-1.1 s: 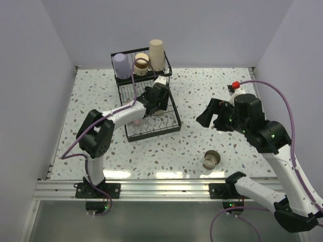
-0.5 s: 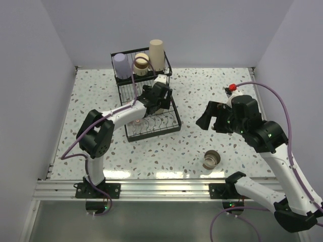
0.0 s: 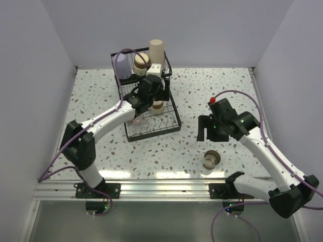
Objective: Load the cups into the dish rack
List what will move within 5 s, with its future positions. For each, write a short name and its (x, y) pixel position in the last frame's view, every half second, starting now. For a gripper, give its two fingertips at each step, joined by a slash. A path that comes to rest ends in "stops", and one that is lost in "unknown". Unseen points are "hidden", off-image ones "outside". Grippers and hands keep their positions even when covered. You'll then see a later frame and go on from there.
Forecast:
cream metal cup with brown band: (211, 160) (211, 160) (211, 160) (208, 148) (204, 130) (188, 100) (176, 88) (171, 89) (167, 93) (167, 92) (166, 90)
robot's left gripper: (149, 90)/(167, 92) (146, 83)/(165, 84) (145, 86)/(164, 87) (145, 86)/(163, 87) (141, 82)/(161, 83) (139, 84)/(152, 87) (155, 90)/(153, 99) (160, 90)/(158, 99) (163, 89)/(162, 96) (163, 88)/(162, 94) (159, 85)/(164, 90)
robot's right gripper: (198, 140)/(213, 140) (199, 153)/(210, 151) (203, 158)/(206, 158) (204, 158)/(205, 158) (198, 129)/(199, 129) (189, 96)/(190, 96) (180, 85)/(180, 86) (178, 86)/(178, 86) (172, 92)/(172, 93) (172, 92)/(172, 93) (180, 97)/(191, 101)

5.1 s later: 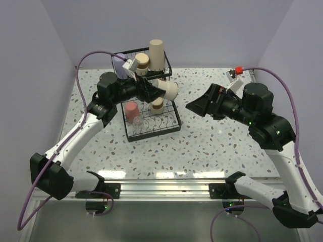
cream metal cup with brown band: (166, 90) (163, 103) (160, 115) (158, 118) stops
robot's left gripper: (157, 87)/(165, 91) (156, 106)/(168, 111) (153, 112)/(165, 117) (152, 114)/(164, 119) (151, 114)/(163, 120) (150, 113)/(164, 120) (148, 101)/(164, 108) (103, 108)/(124, 109) (83, 131)/(100, 125) (83, 129)/(100, 123) (84, 121)/(101, 115)
robot's right gripper: (187, 105)/(200, 107) (194, 116)/(210, 118) (195, 119)/(212, 122) (194, 119)/(211, 122) (193, 120)/(210, 123) (193, 120)/(210, 123) (194, 121)/(211, 123) (198, 124)/(215, 124) (198, 125)/(215, 125) stops

